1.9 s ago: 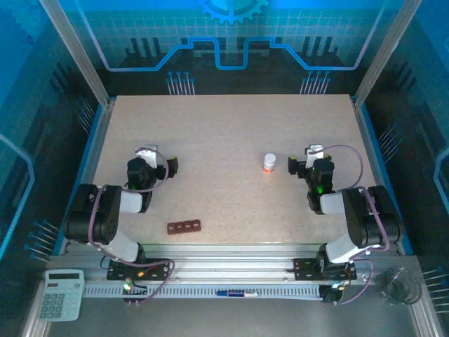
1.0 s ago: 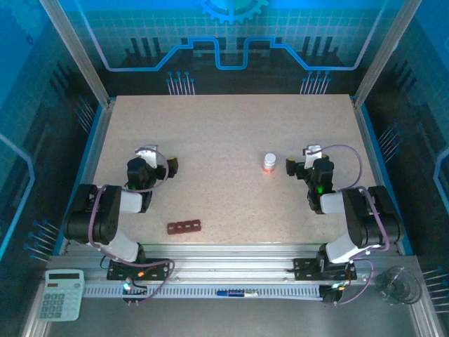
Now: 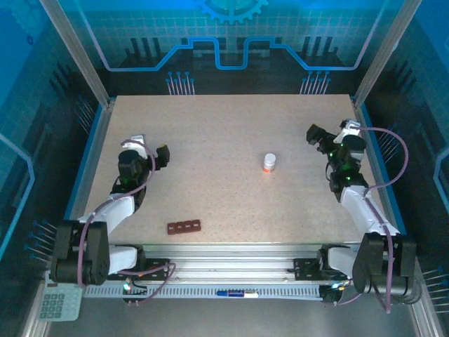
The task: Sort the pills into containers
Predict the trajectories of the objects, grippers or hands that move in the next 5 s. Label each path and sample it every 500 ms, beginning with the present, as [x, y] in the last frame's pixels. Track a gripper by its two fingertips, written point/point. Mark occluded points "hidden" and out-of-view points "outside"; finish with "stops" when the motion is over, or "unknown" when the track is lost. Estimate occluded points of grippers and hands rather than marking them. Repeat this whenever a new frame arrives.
dark red pill organizer: [184, 227] [184, 227] [184, 227] [184, 227] [184, 227] [187, 226] [201, 225] [203, 225] [203, 224] [203, 223] [204, 221]
robot's left gripper: [138, 150]/[162, 147] [140, 163]/[161, 151] [155, 202]/[176, 189] [160, 217]/[181, 205] [163, 223]/[185, 212] [171, 225]/[193, 215] [185, 220]/[208, 212] [184, 214]/[205, 204] [180, 211]/[201, 200] [182, 214]/[202, 204] [187, 215]/[207, 204]
robot's right gripper: [314, 126]/[336, 134] [258, 148]/[278, 147] [225, 201]/[245, 192] [225, 202]/[246, 192] [228, 197]/[250, 188] [232, 196]/[254, 188] [235, 210]/[255, 199] [224, 231]/[240, 213] [213, 234]/[228, 213] [212, 232]/[226, 212] [218, 221]/[235, 204]

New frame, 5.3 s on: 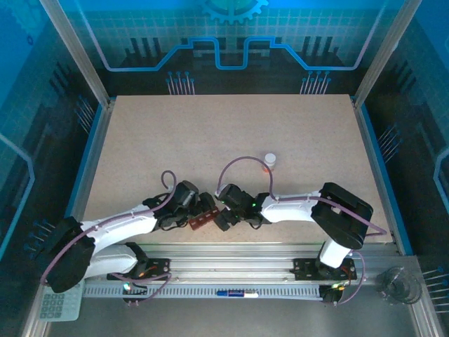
dark red pill organizer: [204, 218] [204, 218] [215, 215] [226, 212] [236, 209] [239, 209] [240, 209] [239, 209] [238, 201] [237, 191] [236, 182]
robot's left gripper: [190, 215]/[210, 204] [185, 213]/[205, 201] [188, 222]/[208, 211] [197, 218]/[217, 207] [225, 199]/[245, 189] [208, 173]/[227, 164] [188, 179]/[207, 169] [186, 178]/[204, 168] [185, 181]/[203, 171] [185, 181]/[203, 170] [199, 172]/[212, 161]
robot's right gripper: [220, 218]/[238, 202] [225, 208]/[244, 194] [230, 197]/[250, 186] [241, 186]/[263, 178] [259, 182]/[282, 178] [257, 201]/[277, 197] [241, 213]/[257, 204] [236, 220]/[249, 211] [238, 219]/[249, 212] [239, 216]/[247, 211] [237, 189]/[245, 186]

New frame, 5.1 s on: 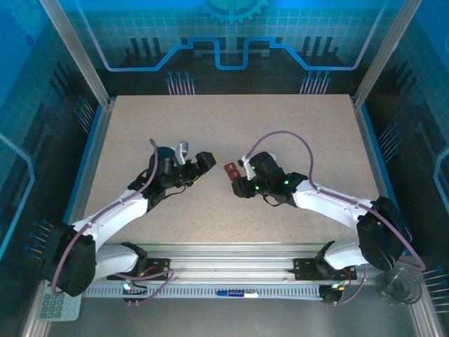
dark red pill organizer: [236, 180] [232, 179] [232, 179] [232, 178] [232, 178] [232, 178] [233, 182] [231, 189] [227, 196] [229, 195] [230, 194]
robot's left gripper: [204, 172]/[216, 161] [215, 170]/[226, 159] [219, 169]/[230, 159] [221, 171]/[232, 160] [223, 169]/[234, 158] [228, 164]/[237, 152] [223, 159]/[230, 147] [192, 167]/[205, 156] [188, 172]/[203, 162] stops
robot's right gripper: [235, 186]/[242, 183] [231, 186]/[238, 184] [230, 187]/[237, 184] [230, 187]/[237, 184] [230, 186]/[237, 184] [231, 185]/[238, 183] [232, 189]/[239, 187] [234, 202]/[241, 199] [227, 205]/[233, 199] [233, 207]/[245, 196] [245, 196]/[258, 186]

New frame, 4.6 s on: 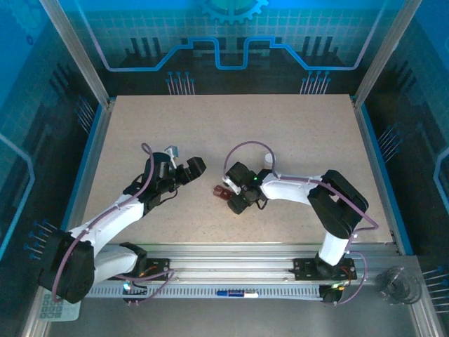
robot's left gripper: [187, 174]/[203, 164] [188, 169]/[206, 162] [190, 176]/[210, 176] [197, 187]/[219, 193] [199, 195]/[221, 202] [197, 191]/[219, 198] [195, 176]/[218, 181] [195, 179]/[217, 184] [199, 175]/[221, 180] [198, 170]/[221, 175] [185, 168]/[209, 171]
robot's right gripper: [236, 205]/[248, 194] [243, 193]/[257, 183] [234, 191]/[250, 185] [235, 191]/[250, 187] [235, 191]/[249, 187] [234, 191]/[248, 187] [233, 191]/[247, 187] [233, 191]/[247, 187] [233, 193]/[250, 188] [239, 177]/[258, 173] [257, 155]/[277, 153]

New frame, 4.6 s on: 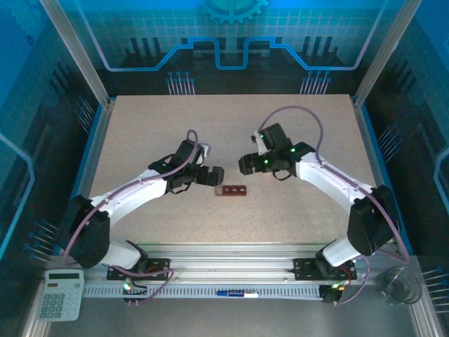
white and orange pill bottle: hidden hidden hidden [269, 163] [269, 163] [267, 157] [264, 150] [260, 144] [250, 141] [243, 144] [240, 145]
robot's left gripper: [197, 171]/[219, 175] [184, 168]/[207, 169] [183, 167]/[206, 169] [183, 164]/[207, 165] [184, 165]/[207, 167] [186, 164]/[209, 166] [184, 156]/[208, 158] [209, 137]/[229, 148] [222, 145]/[236, 164] [225, 146]/[238, 165] [227, 145]/[240, 164]
robot's right gripper: [243, 167]/[262, 163] [258, 156]/[278, 154] [258, 158]/[276, 155] [262, 161]/[275, 159] [263, 161]/[273, 160] [264, 162]/[273, 161] [262, 159]/[271, 158] [255, 140]/[264, 140] [247, 133]/[255, 134] [239, 140]/[246, 141] [236, 142]/[243, 145]

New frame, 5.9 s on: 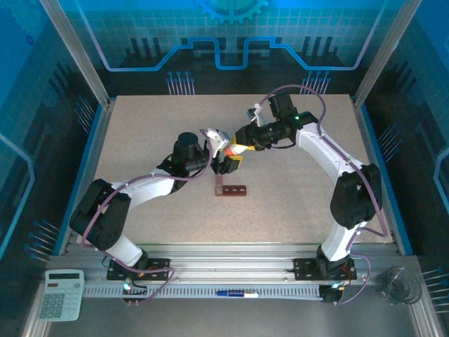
robot's left gripper: [232, 145]/[241, 158] [233, 146]/[241, 158] [234, 148]/[240, 157] [234, 147]/[241, 157] [236, 149]/[242, 157] [236, 149]/[242, 157] [237, 143]/[242, 151] stops
robot's right gripper: [233, 143]/[239, 146] [232, 145]/[238, 148] [233, 144]/[238, 147] [233, 144]/[238, 147] [234, 144]/[239, 148] [251, 126]/[259, 134] [256, 131]/[268, 139] [243, 128]/[257, 135] [237, 129]/[249, 134] [237, 131]/[244, 134] [236, 135]/[242, 133]

